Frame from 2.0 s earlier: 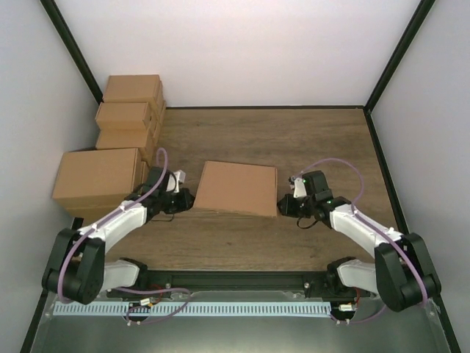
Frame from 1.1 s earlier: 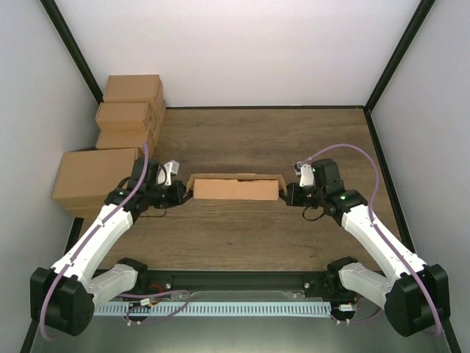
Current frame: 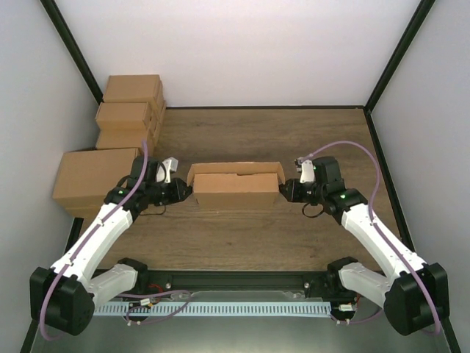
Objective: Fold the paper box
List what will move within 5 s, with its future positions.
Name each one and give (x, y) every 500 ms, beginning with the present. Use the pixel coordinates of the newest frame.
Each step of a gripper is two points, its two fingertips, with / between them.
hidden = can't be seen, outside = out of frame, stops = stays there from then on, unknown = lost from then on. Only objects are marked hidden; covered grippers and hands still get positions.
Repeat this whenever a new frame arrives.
robot's left gripper: (191, 191)/(194, 190) (191, 187)/(194, 186) (189, 184)/(194, 183) (182, 190)/(192, 188) (173, 183)/(182, 182) (171, 170)/(185, 170) (173, 164)/(190, 167) (180, 159)/(189, 161) (187, 166)/(189, 167) (191, 170)/(191, 170) (193, 174)/(193, 174)
robot's right gripper: (277, 188)/(280, 188) (277, 184)/(280, 184) (277, 181)/(280, 182) (277, 184)/(284, 184) (279, 186)/(287, 186) (269, 180)/(274, 178) (234, 178)/(235, 177) stops

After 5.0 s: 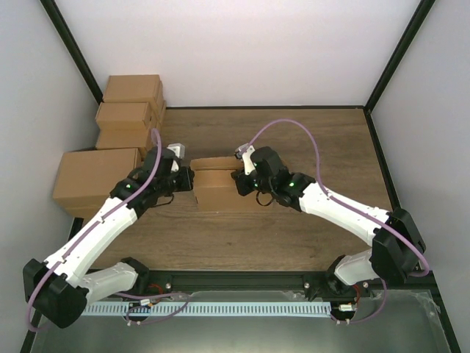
robot's right gripper: (232, 175)/(232, 175) (236, 173)/(240, 171) (267, 158)/(287, 152) (269, 168)/(286, 163) (276, 171)/(278, 171) (278, 171)/(279, 171) (280, 175)/(281, 175) (282, 173)/(283, 173) (283, 173)/(284, 173) (283, 175)/(284, 175) (281, 181)/(282, 181)

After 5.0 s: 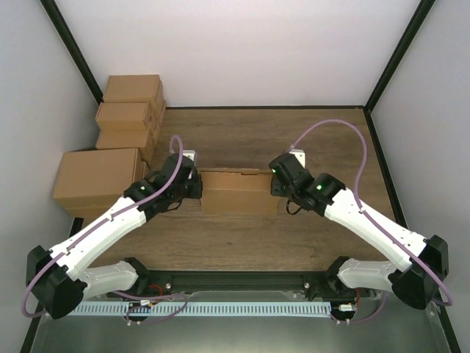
robot's left gripper: (198, 180)/(199, 180) (195, 183)/(204, 184) (192, 172)/(204, 173) (184, 157)/(201, 154) (195, 163)/(204, 159) (201, 170)/(204, 168) (196, 170)/(204, 168) (201, 171)/(205, 170) (195, 175)/(206, 171) (196, 180)/(202, 177) (199, 177)/(203, 176)
robot's right gripper: (281, 181)/(282, 181) (280, 181)/(282, 182) (271, 188)/(295, 187) (274, 168)/(298, 173) (280, 170)/(291, 174) (282, 180)/(286, 182) (281, 178)/(293, 182) (289, 186)/(295, 188) (289, 183)/(298, 186) (284, 181)/(293, 183) (287, 184)/(288, 185)

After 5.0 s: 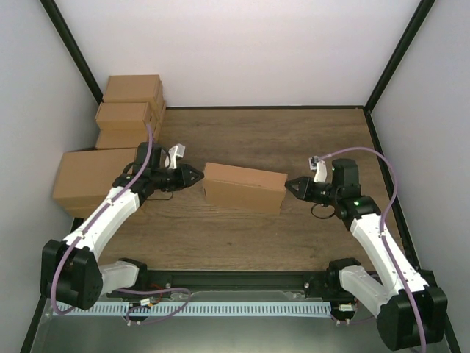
brown cardboard box: (245, 188) (243, 188) (233, 161) (231, 192) (231, 192) (231, 192) (231, 192) (233, 194) (232, 196) (233, 194) (235, 189)
robot's left gripper: (199, 177)/(203, 176) (198, 175)/(202, 174) (189, 149)/(193, 149) (165, 191)/(185, 186) (182, 197)/(202, 190) (188, 201)/(203, 195) (195, 201)/(204, 197) (196, 198)/(205, 195) (186, 197)/(203, 189) (201, 220)/(217, 208) (197, 224)/(211, 207)
robot's right gripper: (287, 184)/(288, 185) (284, 183)/(286, 183) (271, 164)/(275, 163) (271, 200)/(291, 201) (267, 193)/(286, 198) (260, 188)/(276, 192) (260, 194)/(272, 198) (263, 197)/(270, 201) (269, 199)/(271, 201) (273, 197)/(274, 199) (276, 198)/(277, 200)

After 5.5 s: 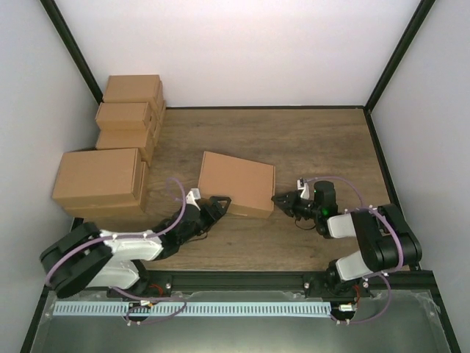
brown cardboard box: (237, 185) (239, 182) (241, 174) (242, 168) (242, 167) (248, 160) (218, 140) (172, 121) (98, 150) (91, 159) (90, 165)
robot's left gripper: (218, 212)/(231, 199) (225, 207)/(235, 192) (237, 198)/(247, 185) (233, 203)/(244, 188) (238, 199)/(250, 188) (245, 191)/(255, 183) (244, 180)/(253, 175) (178, 157)/(185, 148) (120, 178)/(121, 162) (110, 186)/(110, 170) (101, 200)/(101, 174)
robot's right gripper: (273, 198)/(274, 200) (274, 192)/(275, 194) (274, 192)/(275, 193) (272, 193)/(273, 194) (271, 192)/(272, 193) (271, 192)/(272, 193) (273, 186)/(278, 190) (281, 177)/(288, 179) (280, 180)/(286, 182) (277, 181)/(283, 183) (275, 182)/(282, 184)

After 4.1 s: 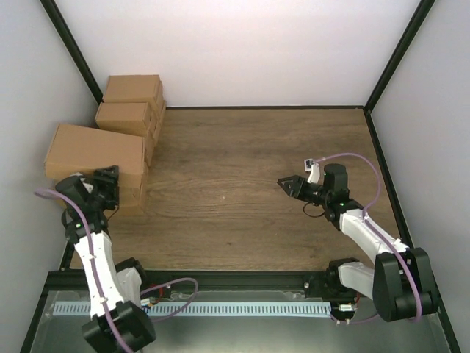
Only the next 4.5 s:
brown cardboard box: (95, 156) (89, 160) (90, 166) (90, 169) (90, 169) (90, 169) (88, 169) (84, 170) stops
robot's left gripper: (117, 182)/(117, 166) (109, 187)/(108, 171) (92, 204)/(92, 176) (57, 207)/(61, 174) (93, 143)/(114, 124) (162, 142)/(189, 141) (140, 159)/(167, 156) (137, 155)/(164, 154) stops
robot's right gripper: (279, 181)/(285, 183) (276, 182)/(282, 184) (275, 182)/(282, 185) (273, 178)/(287, 182) (283, 164)/(302, 168) (296, 153)/(321, 154) (293, 165)/(320, 159) (303, 161)/(329, 158) stops

